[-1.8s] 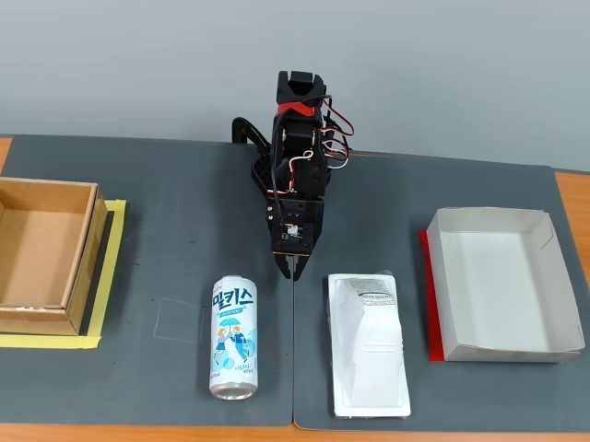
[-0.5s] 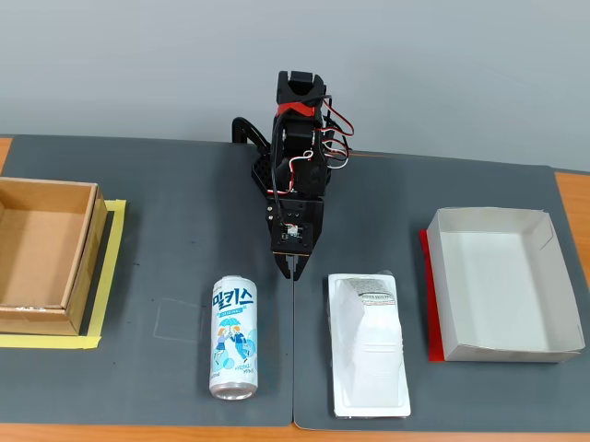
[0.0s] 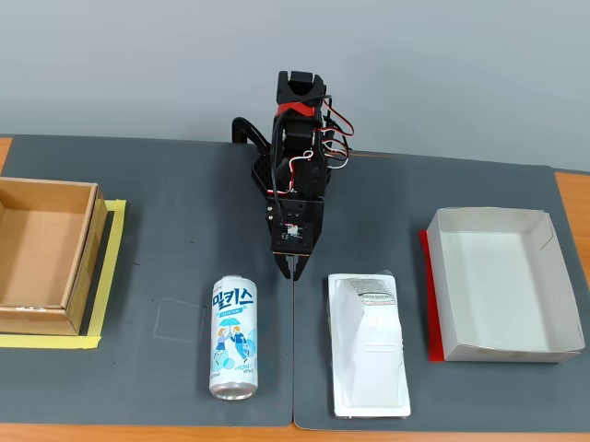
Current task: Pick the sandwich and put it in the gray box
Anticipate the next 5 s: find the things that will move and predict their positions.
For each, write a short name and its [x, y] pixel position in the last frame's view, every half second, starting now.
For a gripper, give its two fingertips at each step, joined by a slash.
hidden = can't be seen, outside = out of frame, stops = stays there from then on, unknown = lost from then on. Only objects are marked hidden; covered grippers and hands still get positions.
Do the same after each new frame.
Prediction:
gripper: [291, 280]/[290, 280] [291, 280]/[290, 280] [291, 280]/[290, 280] [297, 280]/[297, 280] [308, 270]/[307, 270] [338, 257]/[337, 257] [352, 256]/[352, 256] [355, 257]/[342, 257] [364, 277]/[321, 280] [396, 295]/[352, 303] [399, 306]/[356, 315]

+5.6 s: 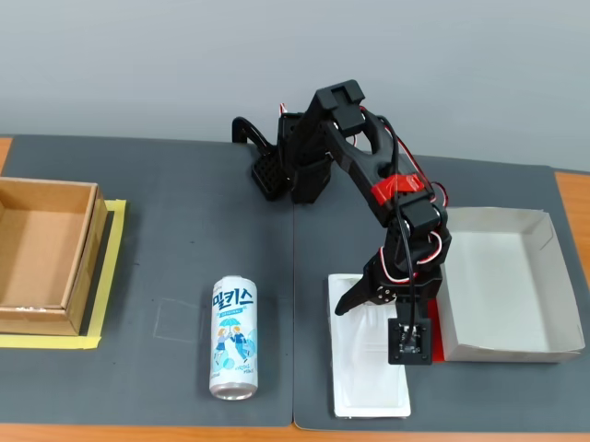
white packaged sandwich: [368, 344] [369, 345] [371, 345] [372, 345] [382, 330] [384, 305] [441, 273] [519, 245] [535, 244] [527, 252] [516, 271]
gripper: [396, 316]/[355, 325] [396, 320]/[355, 329] [395, 322]/[378, 325] [396, 321]/[387, 323] [397, 306]/[388, 308] [398, 270]/[390, 272] [431, 228]/[422, 230] [508, 200]/[500, 205] [524, 201]/[516, 206] [526, 201]/[504, 215] [528, 196]/[501, 215]

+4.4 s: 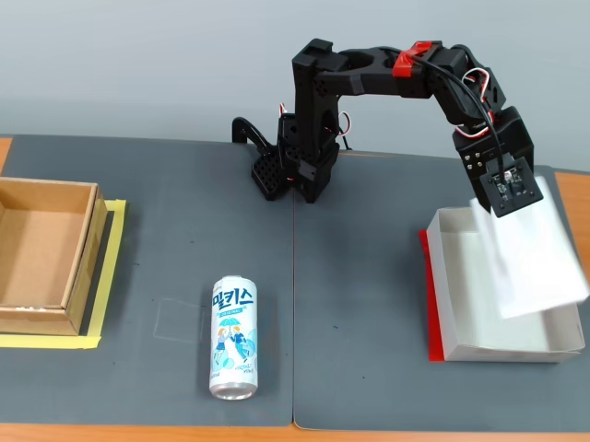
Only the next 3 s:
white packaged sandwich: [529, 248] [518, 267] [509, 283] stops
gripper: [526, 201]/[508, 213] [528, 197]/[500, 216] [470, 206]/[465, 208] [365, 224]/[365, 225] [309, 258]/[309, 258] [295, 278]/[294, 278] [289, 281]/[289, 281]

